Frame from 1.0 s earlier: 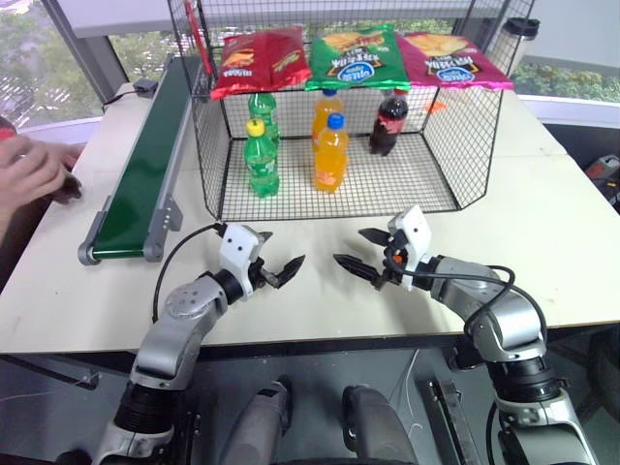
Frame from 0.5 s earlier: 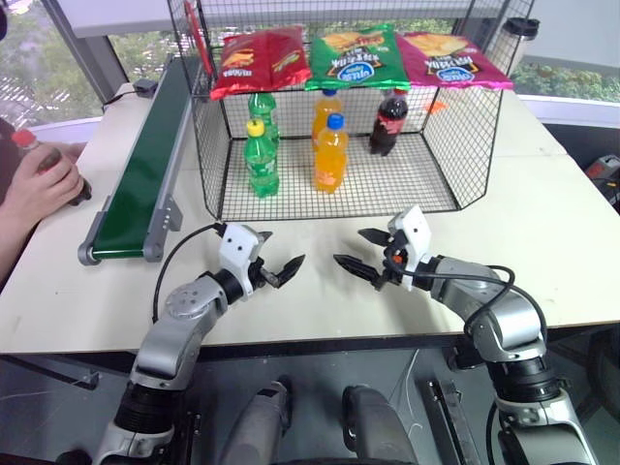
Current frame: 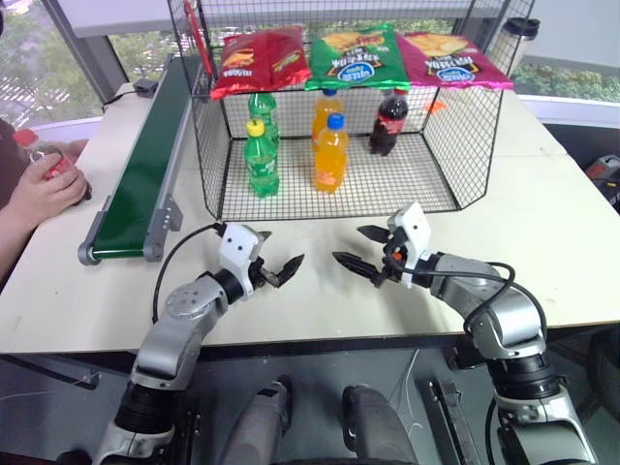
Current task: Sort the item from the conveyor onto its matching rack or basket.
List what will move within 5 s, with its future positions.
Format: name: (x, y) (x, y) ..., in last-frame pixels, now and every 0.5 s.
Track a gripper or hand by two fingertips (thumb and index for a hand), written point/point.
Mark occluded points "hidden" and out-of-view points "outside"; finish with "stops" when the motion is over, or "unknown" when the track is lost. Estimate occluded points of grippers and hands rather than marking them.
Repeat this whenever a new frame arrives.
cola bottle with red cap: (57, 171) (64, 112) (144, 79) (151, 88) (142, 112) (124, 144) (106, 193) (143, 194) (283, 211) (324, 226) (333, 223)
left gripper: (272, 232)/(304, 254) (272, 230)/(305, 252) (270, 227)/(303, 249) (207, 187)/(250, 208) (101, 210)/(148, 213) (85, 213)/(135, 210) (89, 209)/(143, 211) (139, 205)/(188, 205) (272, 222)/(305, 241) (313, 233)/(343, 257) (318, 230)/(347, 256)
right gripper: (356, 229)/(331, 253) (356, 228)/(331, 253) (354, 227)/(330, 252) (342, 211)/(321, 244) (323, 185)/(300, 226) (325, 196)/(305, 235) (329, 200)/(308, 238) (331, 194)/(309, 231) (334, 168)/(309, 204) (331, 166)/(307, 201) (336, 175)/(317, 196)
human hand on the right: (59, 156)/(77, 170) (50, 108)/(77, 103) (131, 76)/(161, 69) outside outside outside outside outside outside outside outside

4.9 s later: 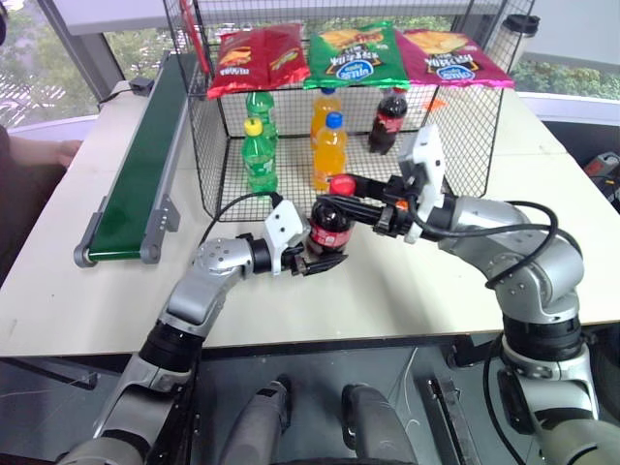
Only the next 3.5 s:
cola bottle with red cap: (331, 223) (337, 221) (352, 209) (374, 188) (396, 167) (407, 158) stops
left gripper: (319, 231)/(349, 255) (316, 228)/(341, 260) (301, 226)/(325, 261) (293, 216)/(323, 246) (285, 207)/(320, 232) (278, 203)/(315, 226) (276, 204)/(312, 227) (274, 206)/(309, 229)
right gripper: (334, 175)/(316, 197) (341, 174)/(322, 194) (356, 165)/(338, 181) (382, 146)/(364, 158) (408, 127)/(391, 135) (426, 110)/(388, 121) (443, 126)/(401, 140) (431, 164)/(395, 190)

